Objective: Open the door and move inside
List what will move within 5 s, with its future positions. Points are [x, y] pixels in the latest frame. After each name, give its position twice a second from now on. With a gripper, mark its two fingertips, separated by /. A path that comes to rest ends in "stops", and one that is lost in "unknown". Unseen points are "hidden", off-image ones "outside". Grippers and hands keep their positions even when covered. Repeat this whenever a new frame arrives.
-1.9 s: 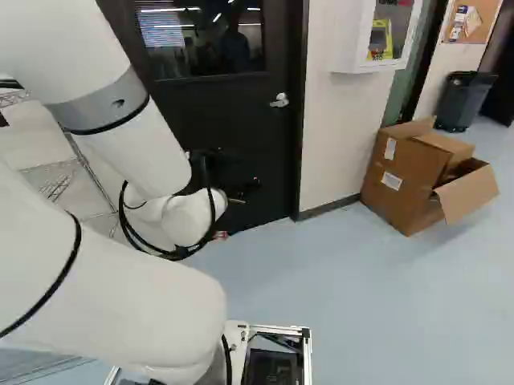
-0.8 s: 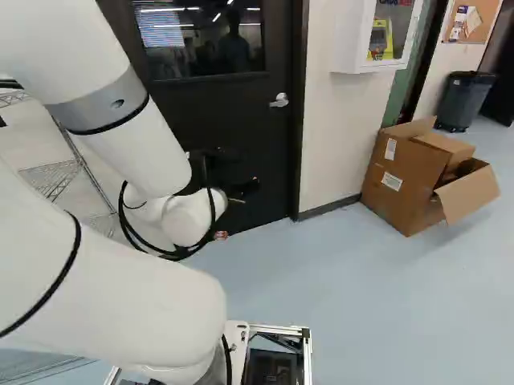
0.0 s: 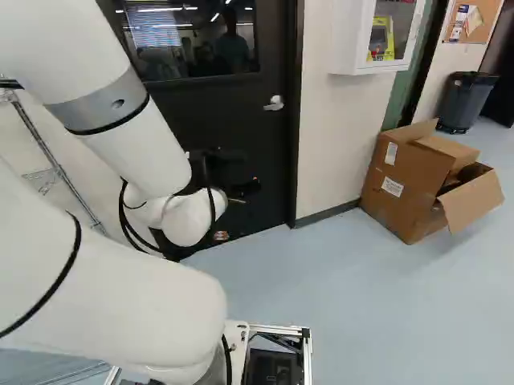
black door with window and silver handle: [202, 115] [193, 120] [184, 123] [175, 126] [168, 129] [164, 130] stops
black two-finger gripper: [227, 170]/[257, 180] [227, 170]/[257, 180] [227, 170]/[257, 180] [227, 170]/[257, 180] [227, 170]/[257, 180] [228, 169]/[257, 179] [229, 165]/[258, 175] [232, 156]/[261, 166] [238, 143]/[265, 153] [242, 130]/[268, 141] [245, 120]/[270, 132]

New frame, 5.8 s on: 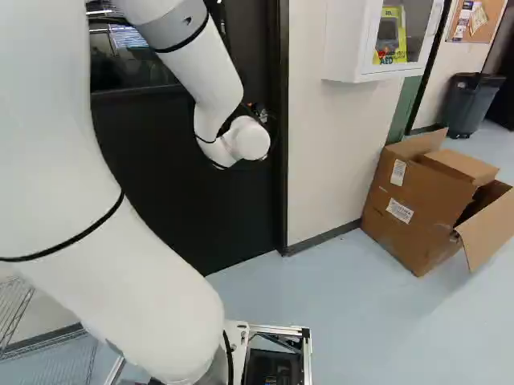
black two-finger gripper: [250, 105]/[272, 117] [248, 107]/[269, 118] [247, 110]/[267, 120] [246, 115]/[266, 125] [245, 121]/[264, 131] [246, 122]/[265, 132] [247, 122]/[266, 132] [248, 120]/[268, 131] [249, 115]/[269, 125] [250, 106]/[270, 117] [251, 112]/[269, 122]

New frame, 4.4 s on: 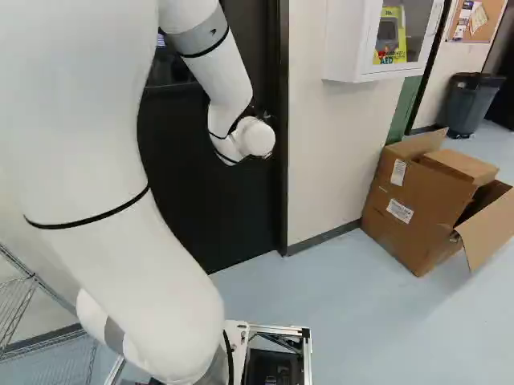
black door with window and silver handle: [164, 130] [164, 130] [164, 130] [164, 130] [163, 129] [163, 129] [162, 128] [161, 128] [159, 126] [157, 125] [154, 124]
black two-finger gripper: [250, 105]/[271, 115] [250, 111]/[270, 121] [251, 117]/[269, 127] [253, 123]/[269, 133] [255, 127]/[270, 136] [255, 126]/[270, 135] [254, 125]/[269, 134] [252, 123]/[266, 131] [249, 121]/[263, 129] [247, 120]/[259, 127] [244, 118]/[256, 125]

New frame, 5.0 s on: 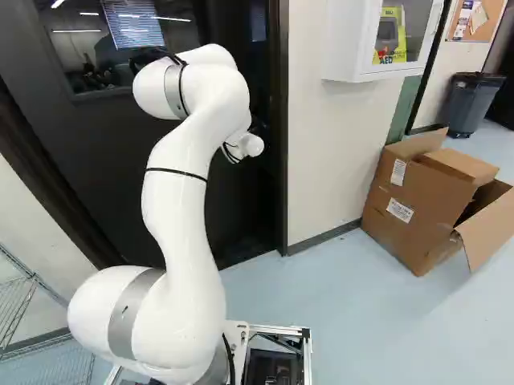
black door with window and silver handle: [154, 124] [154, 124] [154, 124] [154, 124] [154, 124] [154, 124] [153, 123] [148, 120] [144, 119] stops
black two-finger gripper: [244, 118]/[256, 125] [241, 119]/[254, 127] [235, 121]/[249, 128] [226, 122]/[240, 128] [217, 123]/[231, 129] [209, 124]/[222, 130] stops

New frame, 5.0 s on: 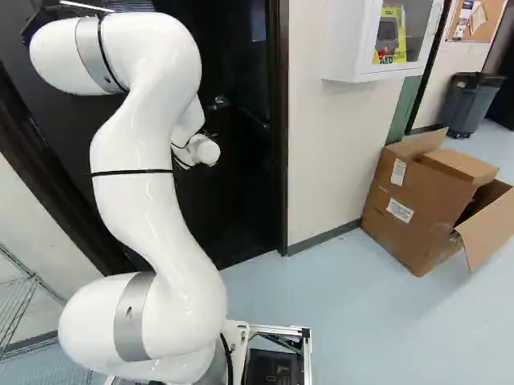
black door with window and silver handle: [144, 119] [144, 119] [144, 119] [144, 119] [144, 119] [143, 119] [143, 120] [140, 124] [138, 130] [138, 135] [137, 139]
black two-finger gripper: [205, 124]/[220, 130] [207, 127]/[223, 133] [209, 129]/[227, 136] [211, 132]/[231, 139] [213, 136]/[235, 143] stops

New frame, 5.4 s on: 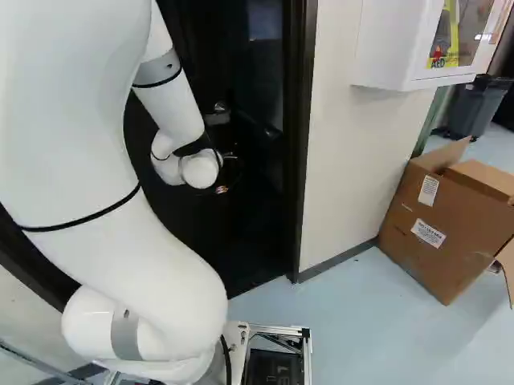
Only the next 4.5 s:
black door with window and silver handle: [136, 142] [135, 145] [133, 148] [133, 151] [133, 151] [133, 151] [133, 151] [132, 151] [127, 149] [122, 147]
black two-finger gripper: [214, 137]/[236, 144] [214, 137]/[236, 144] [214, 137]/[236, 144] [214, 137]/[235, 144] [211, 137]/[232, 145] [208, 137]/[228, 145] [205, 139]/[223, 148] [200, 140]/[216, 150] [192, 140]/[207, 150] [183, 140]/[197, 149]

